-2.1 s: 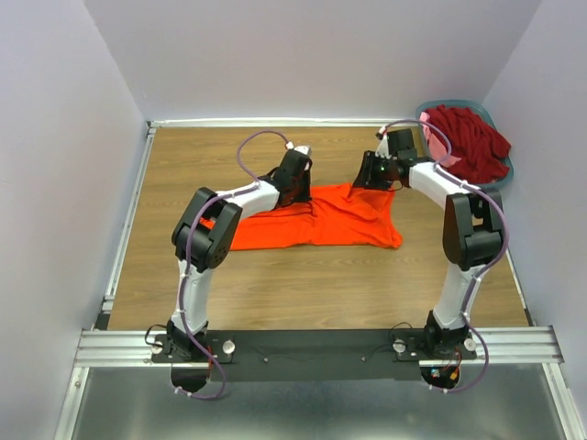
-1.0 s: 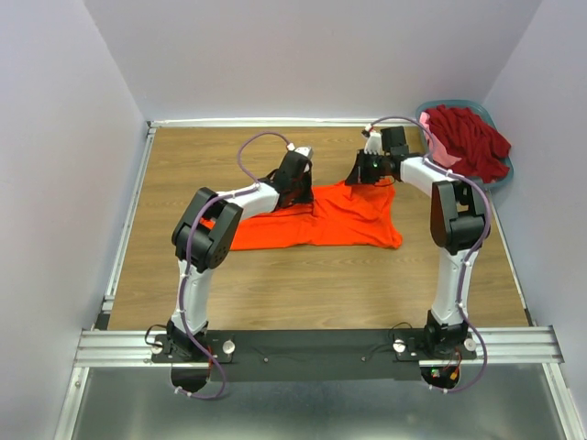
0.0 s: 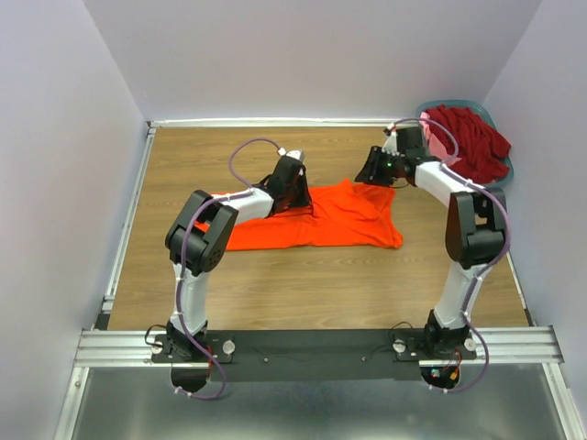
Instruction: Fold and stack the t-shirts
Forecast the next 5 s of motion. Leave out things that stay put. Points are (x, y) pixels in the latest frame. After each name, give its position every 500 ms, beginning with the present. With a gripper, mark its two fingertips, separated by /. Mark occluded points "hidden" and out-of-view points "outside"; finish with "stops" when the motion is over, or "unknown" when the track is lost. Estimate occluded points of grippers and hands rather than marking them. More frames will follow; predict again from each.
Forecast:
orange t-shirt: (301, 217) (301, 217) (301, 217) (301, 217) (301, 217) (312, 215) (321, 222) (324, 225) (339, 202) (347, 190) (347, 190)
robot's left gripper: (307, 200)/(310, 200) (301, 176)/(315, 175) (315, 203)/(322, 203) (262, 192)/(279, 189) (235, 208)/(252, 204) (256, 232)/(271, 225) (280, 259)/(297, 255) (291, 257)/(300, 258) (309, 251)/(318, 252) (303, 233)/(321, 234) (303, 256)/(313, 256)
robot's right gripper: (355, 180)/(363, 182) (367, 199)/(373, 202) (369, 217)/(374, 220) (373, 207)/(382, 212) (347, 224)/(359, 229) (363, 175)/(373, 181) (357, 162)/(368, 167) (342, 215)/(343, 215) (350, 186)/(353, 187) (362, 179)/(370, 182) (355, 241)/(363, 244)

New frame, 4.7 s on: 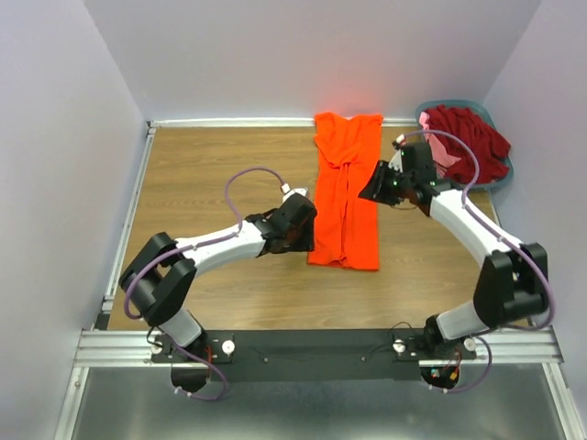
orange t-shirt: (347, 190) (347, 190) (346, 190) (345, 192) (344, 194) (344, 194) (344, 195) (343, 197) (341, 204) (338, 212) (336, 217)
robot's left gripper: (300, 245)/(314, 246) (306, 255)/(312, 255) (311, 259)/(311, 259) (304, 264)/(304, 264) (306, 265)/(306, 265) (307, 266)/(307, 266) (306, 267)/(306, 267) (305, 268)/(305, 268) (304, 271)/(304, 271) (299, 289)/(299, 289) (287, 280)/(305, 279)
robot's right gripper: (360, 196)/(368, 198) (355, 254)/(362, 257) (355, 260)/(362, 263) (355, 260)/(362, 263) (355, 250)/(361, 253) (342, 260)/(346, 262) (339, 266)/(340, 266) (344, 269)/(344, 269) (347, 269)/(353, 272) (353, 215)/(362, 218) (354, 190)/(363, 192)

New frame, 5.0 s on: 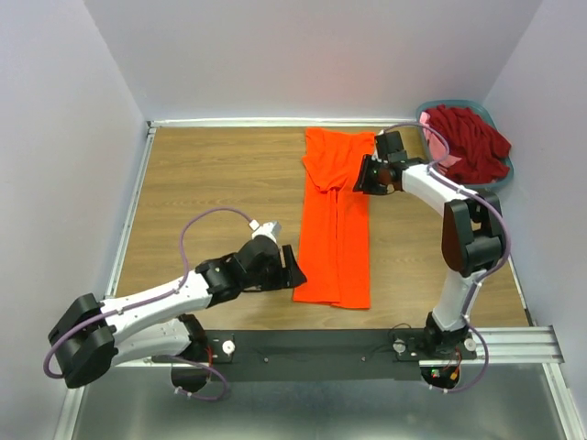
orange t-shirt: (336, 217) (336, 217) (336, 217) (342, 203) (342, 203) (342, 203) (342, 203) (342, 203) (340, 208) (335, 205) (333, 190)
robot's left gripper: (287, 280)/(305, 279) (307, 180)/(320, 177) (315, 185)/(326, 183) (312, 167)/(324, 165) (307, 221)/(330, 222) (307, 276)/(323, 279) (309, 279)/(321, 280) (314, 278)/(316, 279) (308, 281)/(308, 281) (302, 274)/(302, 274) (298, 209)/(298, 209)
robot's right gripper: (354, 190)/(363, 192) (356, 197)/(364, 199) (353, 196)/(361, 198) (355, 179)/(363, 181) (371, 226)/(388, 229) (381, 272)/(393, 276) (373, 279)/(386, 283) (378, 278)/(391, 282) (382, 282)/(382, 282) (377, 260)/(377, 260) (371, 210)/(371, 210)

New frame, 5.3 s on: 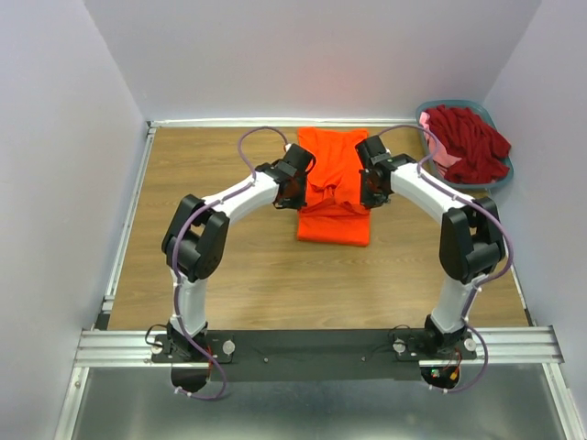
orange t-shirt: (333, 186) (333, 183) (332, 183) (332, 183) (332, 183) (333, 183) (328, 203) stops
robot's left gripper: (298, 207)/(298, 207) (296, 201)/(296, 201) (296, 201)/(297, 201) (285, 203)/(300, 202) (318, 223)/(320, 223) (318, 226)/(321, 226) (313, 251)/(318, 251) (308, 209)/(309, 209) (306, 215)/(307, 215) (307, 232)/(308, 232) (305, 256)/(305, 256)
robot's right gripper: (369, 207)/(369, 207) (367, 198)/(367, 198) (366, 199)/(366, 199) (361, 190)/(370, 190) (354, 213)/(354, 213) (344, 184)/(345, 184) (349, 191)/(352, 191) (348, 205)/(348, 205) (354, 217)/(354, 217) (339, 239)/(339, 239) (337, 266)/(337, 266)

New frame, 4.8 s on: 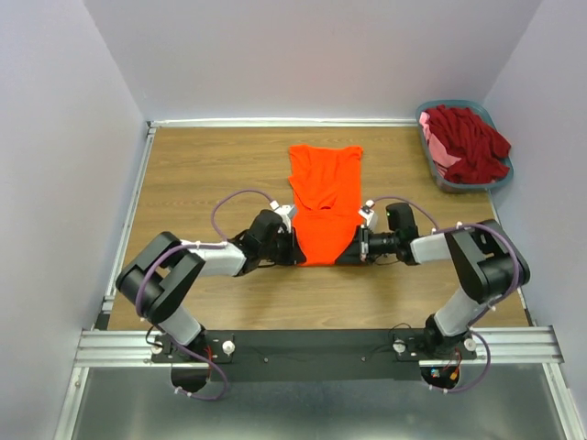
orange t-shirt: (327, 206) (327, 204) (327, 204) (327, 204) (327, 204) (327, 204) (327, 204) (321, 223) (312, 254) (310, 248) (308, 243)
robot's left gripper: (306, 258)/(306, 258) (304, 255)/(304, 255) (294, 237)/(311, 235) (285, 256)/(300, 255) (294, 254)/(301, 254) (304, 256)/(304, 256) (303, 257)/(303, 257) (303, 264)/(303, 264) (301, 307)/(301, 307) (284, 261)/(284, 261) (277, 244)/(277, 244)
robot's right gripper: (335, 261)/(335, 261) (347, 259)/(347, 259) (358, 229)/(366, 232) (349, 256)/(370, 259) (349, 256)/(370, 259) (350, 260)/(366, 263) (354, 260)/(364, 262) (357, 264)/(357, 264) (369, 284)/(369, 284) (350, 234)/(350, 234) (339, 219)/(339, 219)

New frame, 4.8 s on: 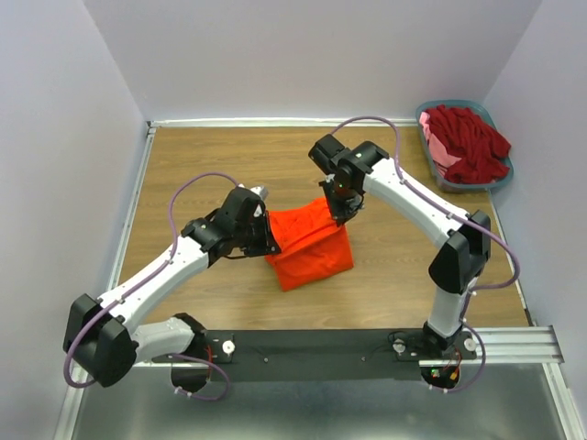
orange t-shirt: (309, 244) (306, 242) (303, 239) (305, 233) (309, 229) (311, 227) (313, 226) (314, 225) (315, 224) (318, 223) (320, 223)
robot's left gripper: (280, 251)/(280, 251) (272, 237)/(272, 237) (267, 231)/(267, 231) (268, 225)/(268, 225) (246, 205)/(267, 201) (277, 217)/(288, 218) (283, 193)/(293, 193) (280, 171)/(295, 171) (298, 205)/(304, 204) (289, 207)/(295, 204) (307, 220)/(309, 220)
robot's right gripper: (341, 223)/(341, 223) (332, 212)/(332, 212) (326, 211)/(326, 211) (328, 207)/(328, 207) (342, 194)/(356, 193) (318, 217)/(328, 216) (333, 196)/(341, 198) (326, 181)/(332, 183) (324, 197)/(329, 200) (338, 197)/(341, 201) (322, 222)/(323, 223)

